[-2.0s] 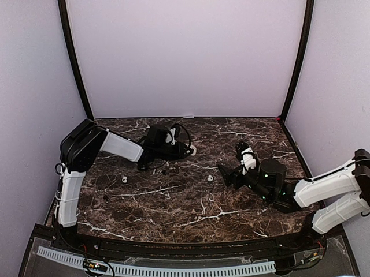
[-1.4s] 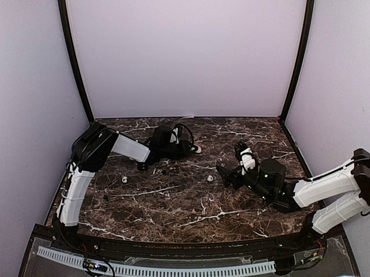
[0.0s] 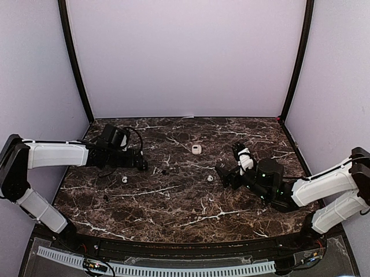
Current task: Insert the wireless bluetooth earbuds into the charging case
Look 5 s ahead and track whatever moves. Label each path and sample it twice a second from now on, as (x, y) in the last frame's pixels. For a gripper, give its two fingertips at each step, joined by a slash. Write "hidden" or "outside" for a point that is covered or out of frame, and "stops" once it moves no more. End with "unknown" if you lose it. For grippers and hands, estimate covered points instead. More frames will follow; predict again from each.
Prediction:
black charging case: (142, 165) (142, 165) hidden (149, 166) (157, 169) (173, 178) (183, 188) (189, 194) (192, 201) (192, 205) (193, 209)
left gripper: (143, 167)/(143, 158) (145, 168)/(146, 160) (147, 171)/(149, 164) (150, 171)/(151, 164) (158, 173)/(160, 167) (173, 183)/(175, 177) (182, 193)/(185, 187) (187, 199)/(190, 193) (190, 206)/(193, 200) (190, 210)/(193, 204) (191, 213)/(194, 208)
right gripper: (216, 167)/(229, 166) (215, 167)/(228, 166) (214, 168)/(227, 166) (213, 168)/(227, 166) (212, 172)/(225, 165) (209, 181)/(219, 162) (204, 194)/(210, 171) (201, 205)/(202, 183) (195, 209)/(197, 192) (194, 213)/(195, 199) (193, 215)/(194, 204)

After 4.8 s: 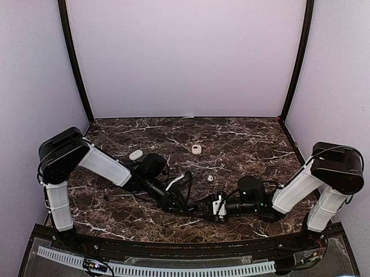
black charging case: (193, 208) (193, 211) (193, 212) (191, 204) (189, 194) (182, 181) (183, 190) (181, 194) (179, 196) (176, 198) (176, 200)
left gripper: (190, 212)/(194, 206) (191, 215)/(194, 210) (189, 217)/(191, 210) (176, 207)/(173, 195) (161, 196)/(153, 177) (163, 188)/(154, 170) (168, 196)/(162, 176) (169, 198)/(165, 181) (170, 204)/(168, 190) (172, 208)/(171, 194) (174, 208)/(173, 196)
right gripper: (194, 215)/(195, 203) (192, 216)/(192, 207) (190, 216)/(190, 209) (188, 207)/(188, 201) (186, 197)/(186, 191) (178, 184)/(179, 178) (179, 193)/(180, 187) (178, 197)/(179, 191) (176, 199)/(176, 193) (175, 202)/(175, 195) (176, 203)/(176, 195)

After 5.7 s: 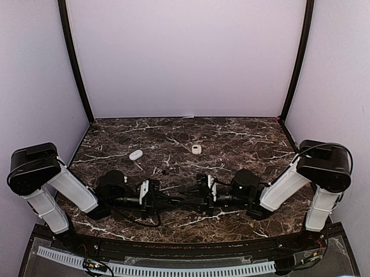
right gripper: (177, 205)/(179, 193) (178, 205)/(178, 193) (178, 206)/(178, 192) (178, 207)/(178, 192) (178, 207)/(178, 192) (178, 208)/(177, 192) (178, 208)/(177, 192) (178, 208)/(177, 191) (178, 201)/(180, 188) (181, 200)/(182, 186) (181, 202)/(182, 186)

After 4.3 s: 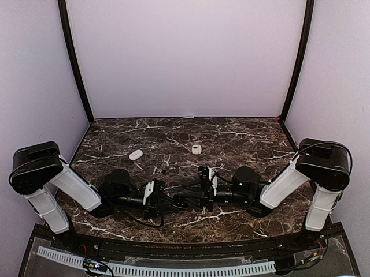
black charging case: (180, 204) (180, 203) (181, 202) (177, 196) (161, 174) (144, 161) (135, 160) stops
left gripper: (180, 209)/(180, 201) (180, 209)/(180, 201) (181, 209)/(180, 201) (177, 204)/(176, 195) (162, 182)/(160, 175) (148, 169)/(144, 163) (141, 166)/(134, 161) stops
right gripper: (181, 199)/(182, 186) (181, 201)/(182, 186) (183, 205)/(183, 184) (186, 206)/(187, 184) (174, 200)/(180, 177) (153, 207)/(160, 187) (141, 218)/(147, 200) (156, 209)/(162, 193) (165, 186)/(172, 176) (165, 178)/(170, 172) (162, 176)/(167, 172)

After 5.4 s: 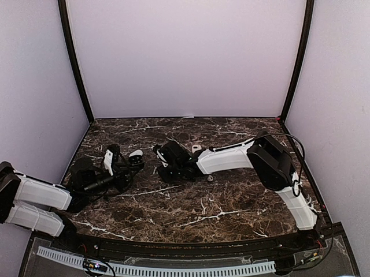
black earbud: hidden (164, 172) (164, 172) hidden hidden hidden hidden hidden hidden (192, 214) (192, 214)
right gripper: (160, 175)/(165, 171) (169, 182)/(174, 178) (178, 190)/(182, 186) (176, 190)/(180, 186) (167, 181)/(170, 178) (163, 177)/(166, 173) (173, 183)/(176, 180) (183, 200)/(186, 197) (188, 215)/(191, 211) (194, 215)/(197, 208) (199, 217)/(202, 211)

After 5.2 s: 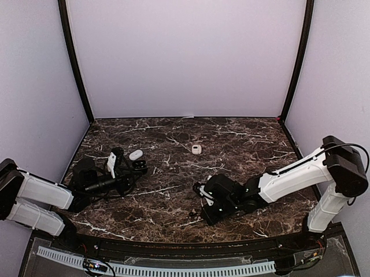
black earbud: (192, 214) (190, 214) (186, 213) stops
right gripper: (201, 218)/(203, 212) (192, 215)/(195, 210) (185, 213)/(189, 209) (184, 213)/(188, 209) (188, 216)/(192, 211) (191, 219)/(195, 213) (188, 219)/(193, 212) (186, 219)/(191, 211) (184, 217)/(188, 210) stops

